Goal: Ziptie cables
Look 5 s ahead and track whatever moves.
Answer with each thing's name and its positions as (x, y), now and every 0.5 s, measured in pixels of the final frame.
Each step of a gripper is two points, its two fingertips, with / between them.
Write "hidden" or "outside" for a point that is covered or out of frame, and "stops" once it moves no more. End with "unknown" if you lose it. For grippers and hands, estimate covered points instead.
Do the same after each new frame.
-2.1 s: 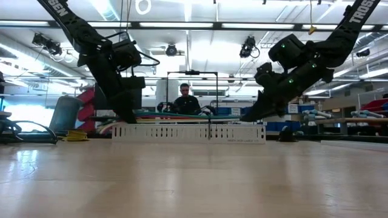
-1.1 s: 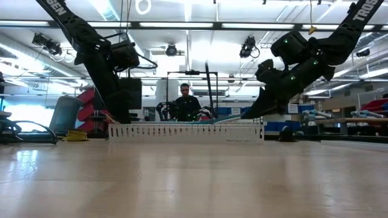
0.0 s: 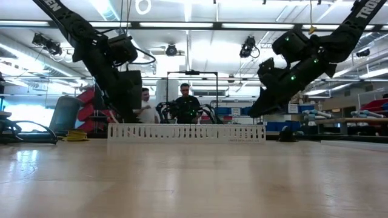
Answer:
white slotted cable duct: (187, 133) (187, 133) (187, 133) (187, 133) (187, 133) (187, 133) (187, 133) (187, 133) (187, 133) (174, 133) (153, 133)
zip-tied bundle of colored cables: (184, 132) (184, 132) (184, 132) (184, 132) (184, 132) (184, 132) (184, 132) (184, 132) (184, 132) (171, 132) (150, 132)
robot's left gripper: (133, 122)/(134, 121) (141, 95)/(141, 92) (143, 95)/(144, 91) (146, 106)/(147, 104) (167, 102)/(168, 102) (184, 88)/(185, 89) (180, 105)/(181, 106) (175, 123)/(174, 124) (175, 131)/(174, 131) (160, 135)/(160, 135) (145, 137)/(145, 137)
robot's right gripper: (248, 115)/(251, 116) (257, 95)/(258, 98) (290, 110)/(290, 111) (352, 108)/(352, 110) (356, 114)/(356, 115) (331, 98)/(331, 98) (321, 95)/(321, 95) (319, 97)/(319, 97) (319, 100)/(319, 100) (329, 109)/(329, 109) (331, 111)/(331, 111)

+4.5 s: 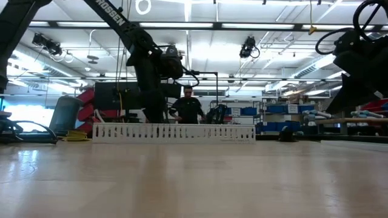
white slotted cable duct: (174, 133) (153, 133) (132, 133) (135, 134) (138, 134) stops
zip-tied bundle of colored cables: (171, 132) (150, 132) (130, 132) (132, 132) (135, 133) stops
robot's left gripper: (160, 135)/(160, 135) (145, 137)/(145, 137) (123, 135)/(123, 135) (131, 131)/(130, 131) (134, 127)/(132, 129) (153, 107)/(152, 108) (168, 96)/(168, 97) (171, 96)/(171, 97) (174, 92)/(176, 92) stops
robot's right gripper: (329, 109)/(329, 109) (331, 111)/(331, 111) (330, 111)/(330, 111) (328, 109)/(328, 109) (325, 106)/(325, 106) (316, 97)/(316, 97) (313, 74)/(313, 74) (365, 93)/(365, 93) (380, 103)/(385, 103) (384, 116)/outside outside

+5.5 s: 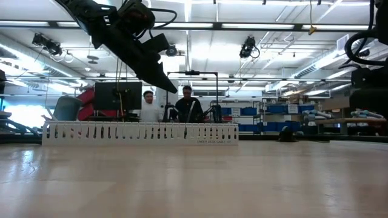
robot's left gripper: (175, 91)/(176, 92) (175, 91)/(176, 92) (175, 92)/(176, 92) (174, 92)/(175, 92) (175, 92)/(176, 92) (175, 92)/(176, 92) (177, 88)/(178, 88) (181, 81)/(181, 80) (182, 81)/(182, 79) (186, 89)/(185, 88) (188, 95)/(187, 94)
robot's right gripper: outside outside outside outside outside outside outside outside outside (333, 111)/(333, 111) (373, 125)/(373, 125)

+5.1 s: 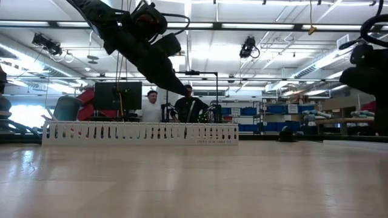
long white duct cover: (358, 145) (341, 149) (323, 153) (316, 154) stops
robot's left gripper: (188, 95)/(187, 93) (189, 93)/(189, 92) (189, 94)/(189, 92) (189, 96)/(188, 93) (183, 105)/(182, 102) (181, 107)/(182, 105) (184, 104)/(184, 102) (180, 108)/(180, 105) (169, 116)/(168, 114) stops
robot's right gripper: (382, 125)/(382, 125) outside (334, 120)/(334, 120) (320, 111)/(320, 111) (310, 109)/(310, 109) (306, 109)/(306, 109) (300, 108)/(301, 108) (272, 102)/(279, 109) (239, 110)/(249, 118) (244, 115)/(255, 119) (264, 120)/(275, 123)

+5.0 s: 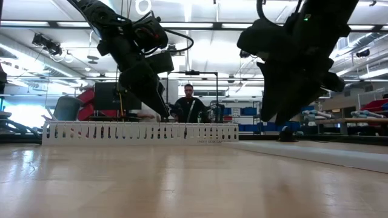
robot's right gripper: (264, 120)/(275, 123) (264, 121)/(289, 129) (276, 145)/(303, 149) (297, 159)/(320, 159) (281, 125)/(300, 130) (286, 122)/(313, 129) (282, 152)/(319, 157) (291, 164)/(324, 165) (302, 166)/(325, 166) (311, 154)/(332, 151) (304, 137)/(320, 134)

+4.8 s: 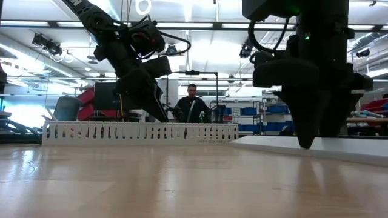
robot's left gripper: (167, 121)/(164, 120) (167, 121)/(164, 120) (167, 121)/(164, 120) (180, 109)/(177, 107) (175, 113)/(170, 111) (192, 96)/(186, 95) (191, 93)/(186, 90) (219, 129)/(217, 128) (246, 121)/(238, 122) (250, 114)/(241, 124) (253, 115)/(243, 118)
robot's right gripper: (308, 147)/(327, 144) (297, 129)/(311, 126) (320, 128)/(336, 125) (346, 114)/(367, 113) (357, 114)/(375, 108) (374, 138)/outside (357, 136)/(379, 140) (362, 133)/(380, 133) outside outside outside

